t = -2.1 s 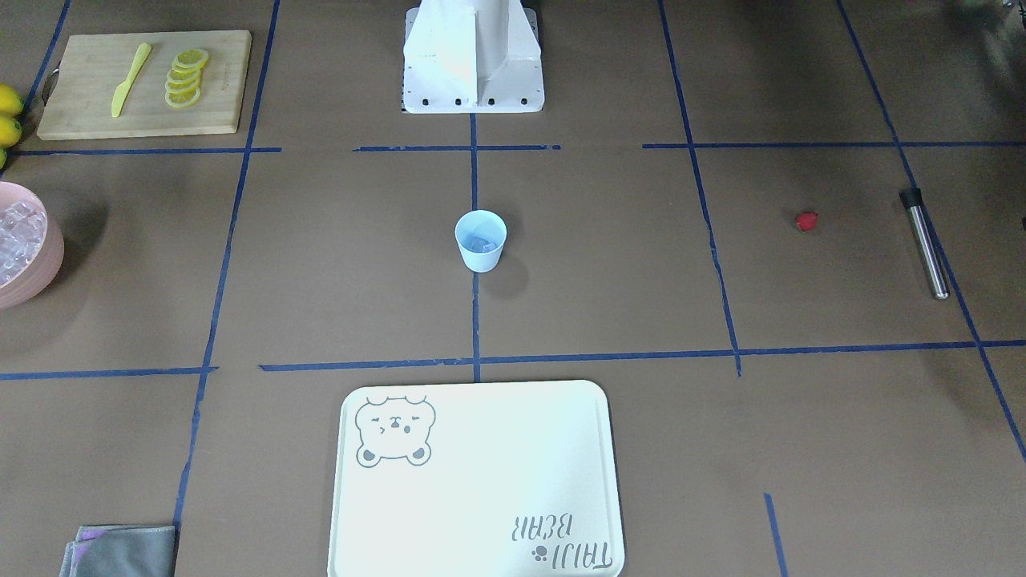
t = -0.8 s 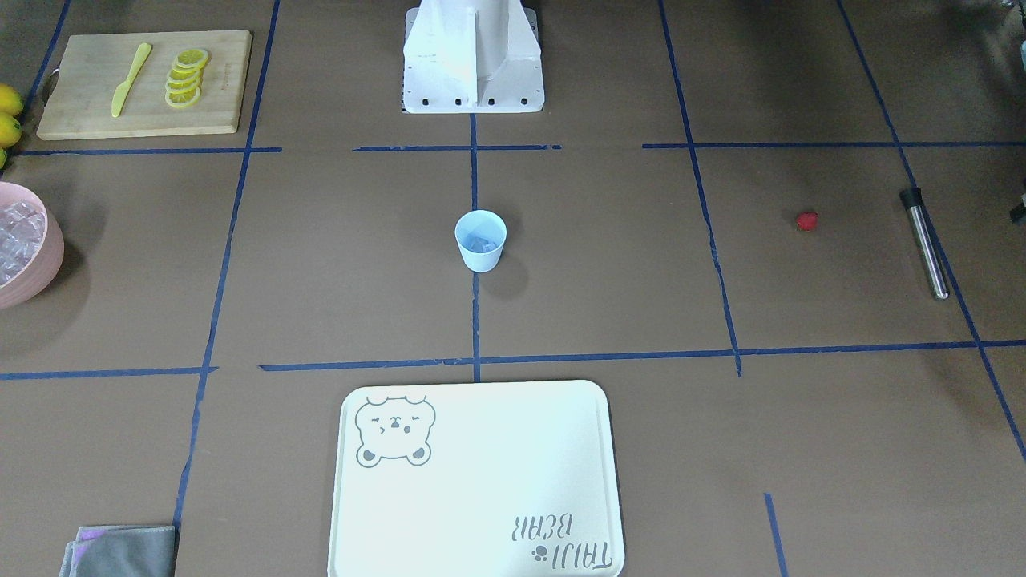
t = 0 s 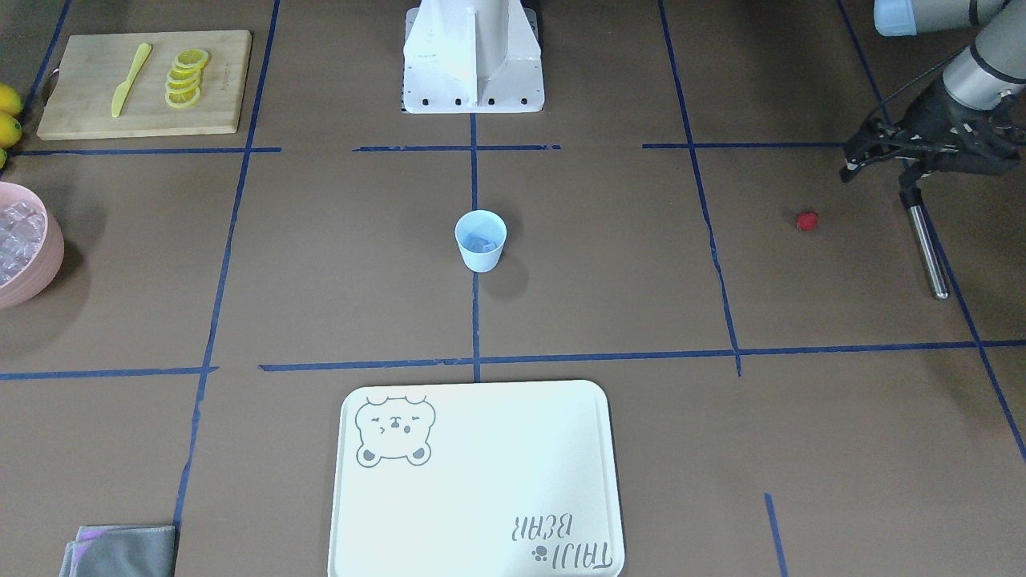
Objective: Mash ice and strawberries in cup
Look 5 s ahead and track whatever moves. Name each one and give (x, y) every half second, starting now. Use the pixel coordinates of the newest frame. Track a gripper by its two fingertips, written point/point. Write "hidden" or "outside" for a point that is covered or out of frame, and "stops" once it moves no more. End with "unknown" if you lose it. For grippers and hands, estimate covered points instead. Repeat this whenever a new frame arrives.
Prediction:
red strawberry: (806, 220) (806, 220) (806, 220) (806, 220) (808, 220) (804, 208) (784, 165) (728, 147) (637, 163) (539, 194) (492, 210)
robot's left gripper: (899, 187)/(845, 181) (852, 198)/(801, 194) (842, 222)/(794, 217) (831, 229)/(783, 224) (815, 229)/(786, 226) (804, 225)/(788, 223) (789, 181)/(771, 179) (749, 147)/(728, 145) (644, 169)/(623, 169) (546, 200)/(525, 202) (488, 217)/(468, 221)

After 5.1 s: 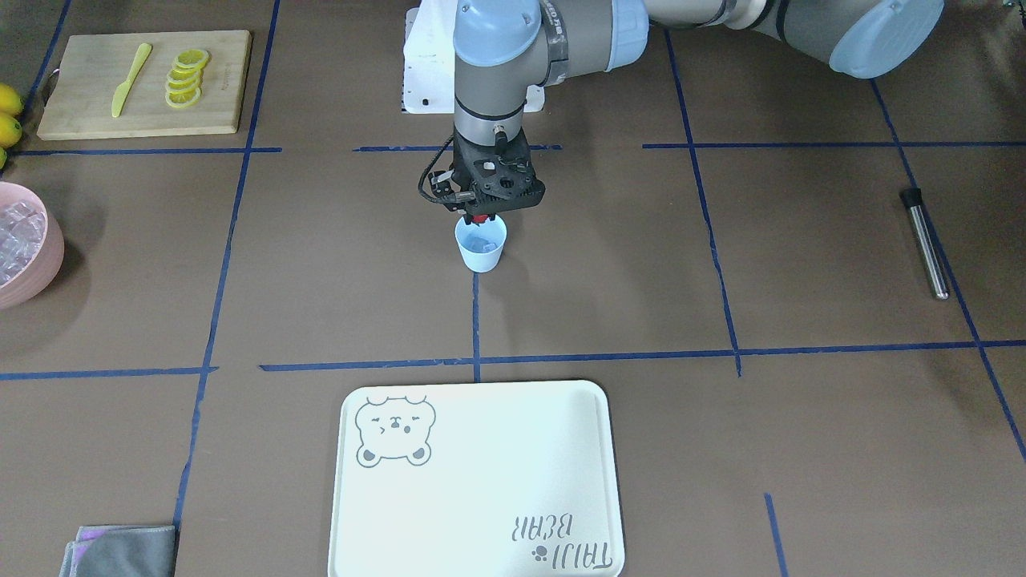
red strawberry: (479, 215) (478, 229) (477, 243) stops
robot's left gripper: (485, 219)/(465, 222) (498, 215)/(452, 222) (547, 206)/(487, 212) (714, 226)/(653, 224) (876, 245)/(813, 237) (934, 261)/(878, 250) (950, 263)/(899, 253) (955, 264)/(905, 255) (954, 263)/(905, 257) stops

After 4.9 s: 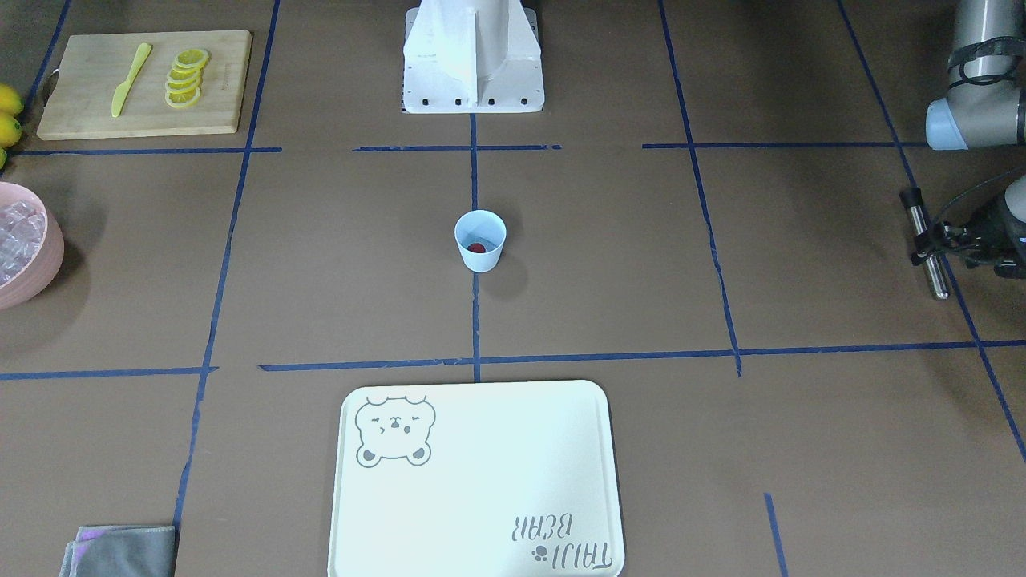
steel muddler with black tip: (925, 244) (925, 244) (925, 244) (924, 244) (917, 245) (899, 245) (882, 245) (840, 245) (725, 230) (642, 220) (583, 213)
robot's left gripper: (958, 266)/(909, 262) (957, 266)/(908, 263) (953, 267)/(909, 264) (933, 270)/(919, 269) (930, 272)/(916, 270) (925, 274)/(910, 270) (901, 274)/(884, 266) (867, 263)/(848, 250) (758, 252)/(741, 233) (577, 180)/(565, 159) (525, 182)/(515, 161)

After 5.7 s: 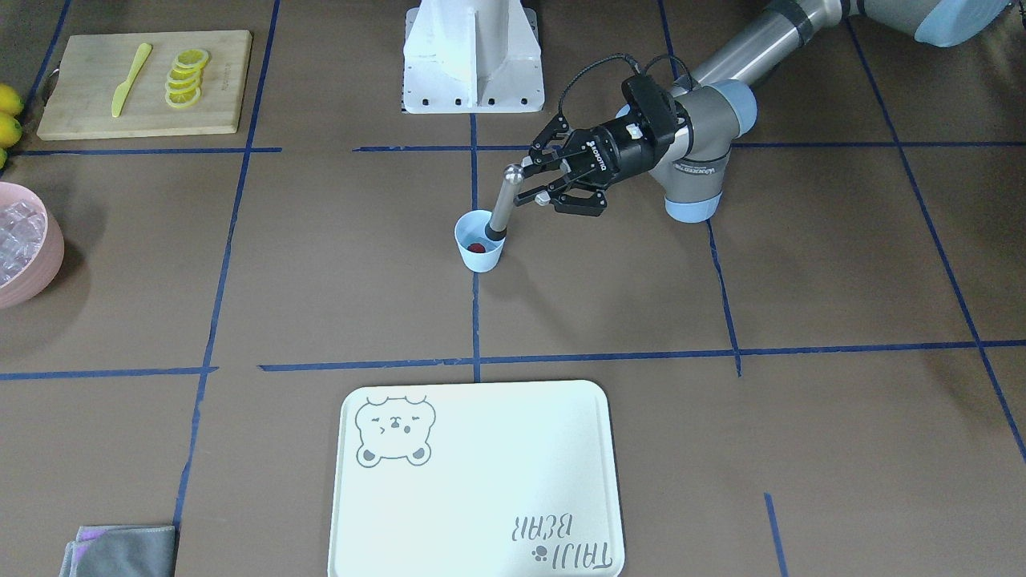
steel muddler with black tip: (503, 204) (492, 199) (481, 188) (471, 172) (479, 170) (529, 157) (606, 132) (684, 109) (781, 103) (838, 127) (887, 150)
robot's left gripper: (513, 202)/(504, 184) (502, 199)/(493, 182) (482, 188)/(475, 172) (474, 171)/(467, 155) (481, 170)/(471, 152) (511, 158)/(497, 141) (592, 131)/(574, 120) (696, 112)/(677, 106) (796, 116)/(773, 113) (862, 141)/(839, 141) (900, 162)/(878, 161)

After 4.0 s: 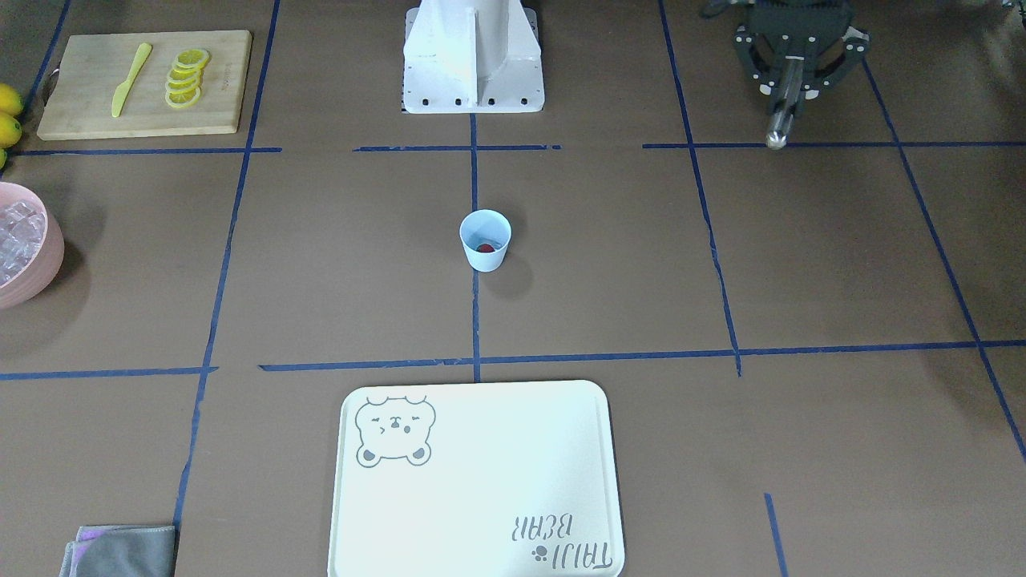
steel muddler with black tip: (786, 103) (840, 129) (889, 151) (925, 166) (961, 180) (951, 215) (928, 227) (906, 228) stops
robot's left gripper: (800, 117)/(777, 114) (864, 142)/(841, 142) (902, 164)/(880, 163) (956, 190)/(936, 189) (980, 208)/(962, 209) (977, 242)/(962, 245) (928, 254)/(914, 256) (917, 254)/(903, 255) (917, 260)/(903, 260) (921, 261)/(896, 262) (931, 259)/(882, 258)

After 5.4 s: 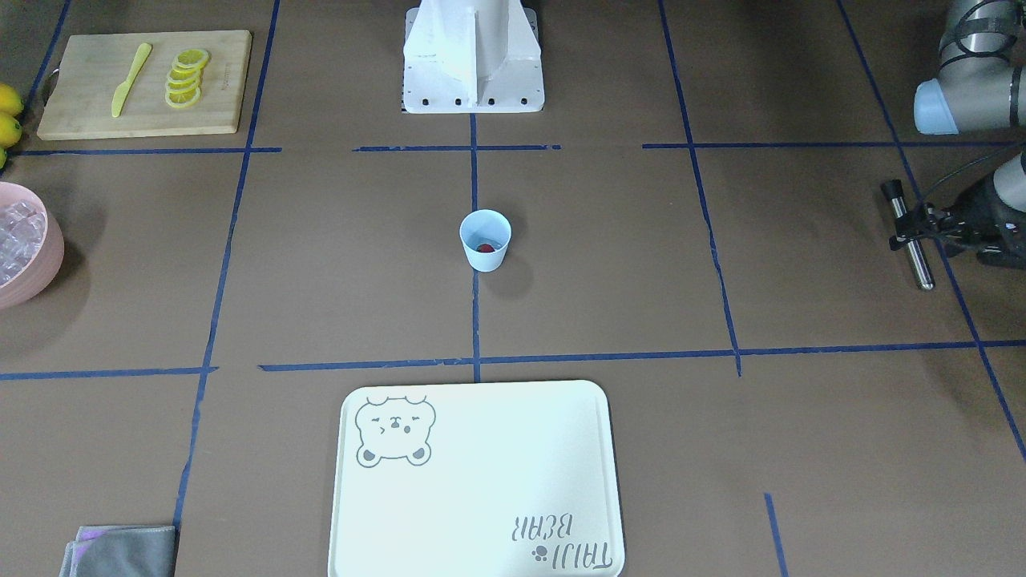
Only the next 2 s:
robot's left gripper: (934, 254)/(884, 248) outside/(1004, 217) outside stops

